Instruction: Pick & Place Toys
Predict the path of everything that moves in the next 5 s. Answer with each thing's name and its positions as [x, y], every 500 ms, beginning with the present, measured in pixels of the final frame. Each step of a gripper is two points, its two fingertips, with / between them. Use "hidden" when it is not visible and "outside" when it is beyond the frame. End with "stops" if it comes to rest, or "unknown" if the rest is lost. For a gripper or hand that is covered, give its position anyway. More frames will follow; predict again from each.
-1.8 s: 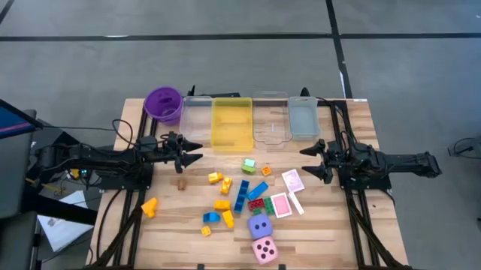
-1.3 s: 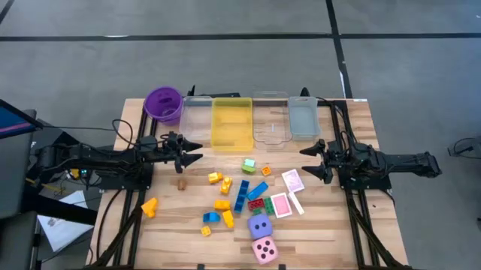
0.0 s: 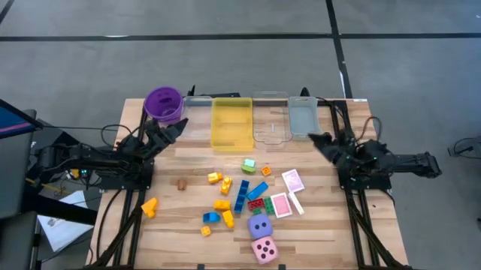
robot's left gripper: [188, 119]/[184, 121] [186, 112]/[178, 114] [205, 116]/[199, 117] [210, 120]/[206, 121] [211, 122]/[208, 123] stops
robot's right gripper: [315, 141]/[308, 134] [343, 136]/[325, 128] [320, 145]/[314, 137] [294, 159]/[301, 147] [297, 202]/[308, 192] [301, 205]/[313, 197] [294, 199]/[308, 192] [292, 205]/[305, 197] [290, 207]/[303, 200] stops

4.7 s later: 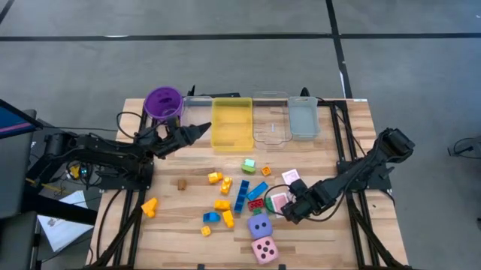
orange-backed card deck: [296, 203] [295, 202] [296, 184] [312, 137] [312, 106] [309, 102] [299, 112] stops
robot's right gripper: [291, 209]/[303, 203] [294, 205]/[297, 203] [293, 195]/[296, 193] [320, 133]/[323, 133] [314, 101]/[316, 101] [307, 102]/[310, 103] [301, 103]/[309, 104] [304, 123]/[312, 119] [295, 148]/[305, 140] [291, 188]/[302, 183] [293, 193]/[304, 189]

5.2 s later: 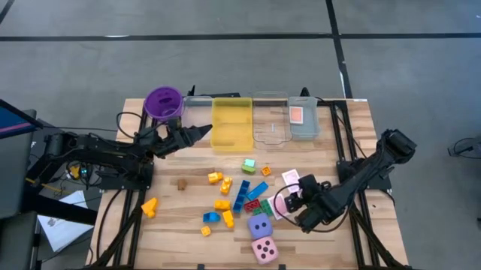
purple-backed card deck: [293, 181] [293, 181] [293, 181] [292, 182] [292, 182] [287, 176] [287, 151] [292, 120] hidden [308, 126] [307, 127]
robot's left gripper: [213, 126]/[209, 127] [214, 129]/[209, 128] [214, 129]/[209, 128] [214, 129]/[209, 128] [215, 134]/[210, 133] [215, 136]/[210, 135] [215, 136]/[210, 135] [215, 140]/[209, 139] [215, 145]/[208, 145] [215, 142]/[209, 143] [214, 129]/[209, 130]
robot's right gripper: [292, 194]/[304, 189] [293, 195]/[309, 187] [289, 190]/[305, 184] [286, 186]/[303, 179] [285, 189]/[301, 183] [285, 189]/[298, 186] [278, 154]/[294, 151] [291, 113]/[307, 112] [299, 103]/[317, 101] [286, 114]/[305, 108] [247, 170]/[253, 150]

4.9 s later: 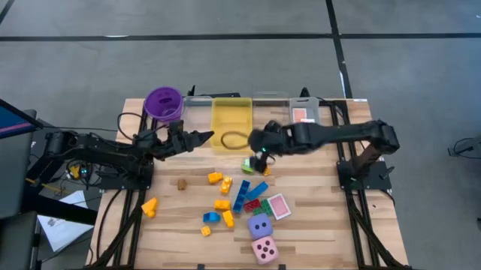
robot's left gripper: [214, 132]/[209, 134] [212, 115]/[204, 117] [218, 118]/[214, 119] [220, 123]/[219, 125] [221, 126]/[221, 129] stops
robot's right gripper: [248, 159]/[257, 140] [265, 187]/[264, 168] [262, 199]/[256, 178] [258, 196]/[248, 178] [254, 198]/[240, 185] [252, 199]/[236, 186] [249, 197]/[236, 186] [248, 191]/[236, 180] [250, 194]/[237, 185] [252, 196]/[240, 186] [248, 192]/[240, 185]

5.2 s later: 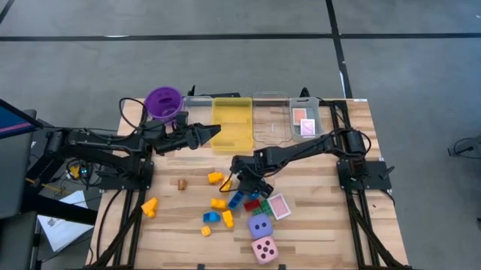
long blue building block: [239, 196] [235, 181] [242, 151] [229, 131] [217, 126] [211, 125] [210, 122] [204, 112] [194, 108] [192, 123] [193, 124]
robot's left gripper: [221, 126]/[221, 129] [221, 126]/[221, 128] [210, 106]/[210, 114] [210, 112]/[211, 125] [212, 118]/[212, 130] [217, 116]/[217, 128] [219, 116]/[219, 122] [214, 103]/[217, 110] [196, 93]/[203, 97] [195, 96]/[205, 101] [213, 146]/[214, 157]
robot's right gripper: [247, 191]/[242, 186] [245, 179]/[242, 173] [256, 155]/[255, 148] [238, 139]/[240, 134] [227, 135]/[229, 129] [221, 136]/[222, 130] [220, 136]/[222, 128] [227, 128]/[228, 120] [241, 111]/[244, 104] [242, 116]/[246, 109] [248, 134]/[251, 126]

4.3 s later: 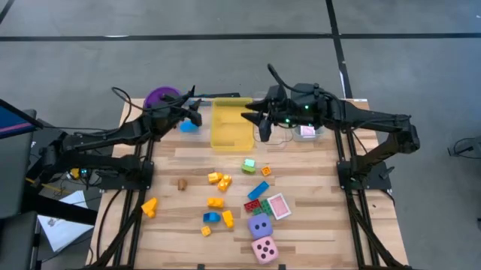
yellow building block: [215, 178] [215, 178] [215, 178] [215, 178] [215, 178] [215, 178] [216, 178] [215, 178] [212, 160] [189, 117] [187, 110]
robot's left gripper: [191, 94]/[201, 98] [216, 128]/[218, 137] [208, 161]/[209, 173] [201, 165]/[204, 180] [206, 169]/[210, 185] [220, 170]/[223, 186] [218, 175]/[220, 187] [218, 177]/[219, 184] [218, 154]/[220, 161] [190, 109]/[196, 113] [189, 103]/[196, 108]
robot's right gripper: [242, 114]/[245, 106] [246, 129]/[249, 121] [248, 135]/[251, 127] stops

